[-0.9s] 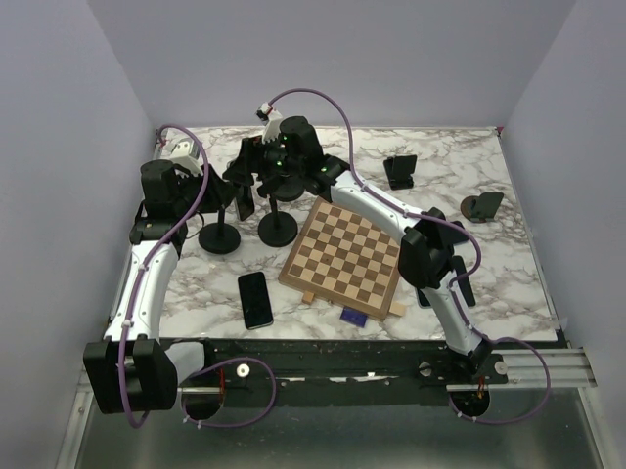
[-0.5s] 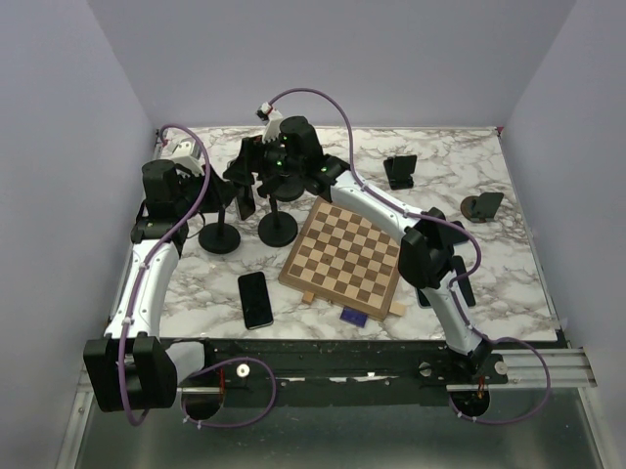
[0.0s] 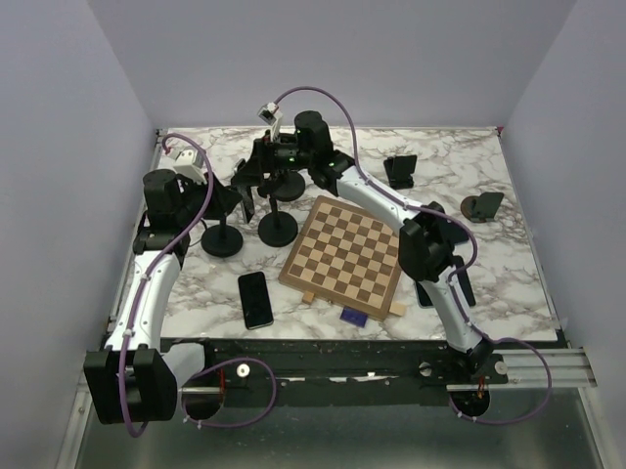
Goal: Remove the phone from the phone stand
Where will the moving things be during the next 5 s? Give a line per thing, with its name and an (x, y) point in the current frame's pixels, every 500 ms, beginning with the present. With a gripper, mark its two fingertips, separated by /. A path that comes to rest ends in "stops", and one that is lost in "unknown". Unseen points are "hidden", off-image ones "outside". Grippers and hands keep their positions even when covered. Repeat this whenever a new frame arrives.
black smartphone: (246, 197) (242, 201) (244, 201) (266, 229) (244, 271) (227, 295) (221, 300) stops
black round-base phone stand: (224, 225) (227, 226) (226, 215) (228, 199) stops
robot's left gripper: (234, 194)/(240, 195) (231, 197)/(237, 197) (231, 191)/(237, 192) (228, 169)/(238, 171) (196, 162)/(226, 163) (161, 162)/(199, 159) (168, 163)/(205, 160) (172, 164)/(208, 161) (174, 164)/(210, 161) (176, 164)/(212, 161) (203, 161)/(236, 165)
robot's right gripper: (231, 182)/(239, 174) (232, 191)/(232, 184) (233, 175)/(235, 168) (258, 199)/(265, 193) (232, 249)/(250, 246) (212, 277)/(236, 278) (208, 278)/(232, 282) (211, 276)/(235, 282) (207, 275)/(236, 281) (208, 276)/(238, 279) (237, 254)/(268, 250)

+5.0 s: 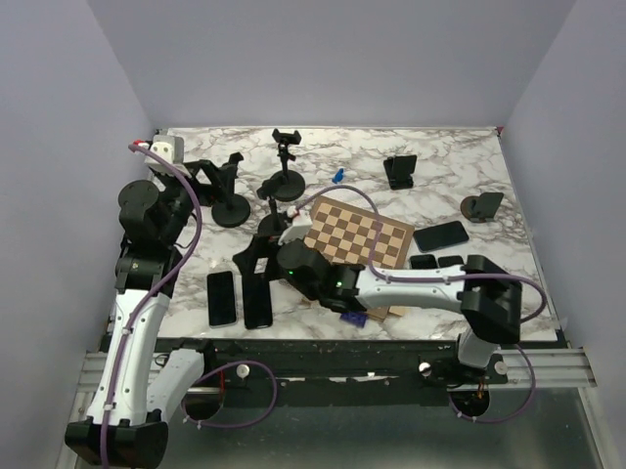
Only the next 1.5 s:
robot's left gripper: (202, 161)/(235, 165) (231, 170)/(264, 187) (184, 178)/(223, 187) (169, 180)/(210, 184)
robot's right gripper: (236, 254)/(266, 251) (362, 216)/(392, 220) (463, 217)/(485, 227) (460, 220)/(485, 228)

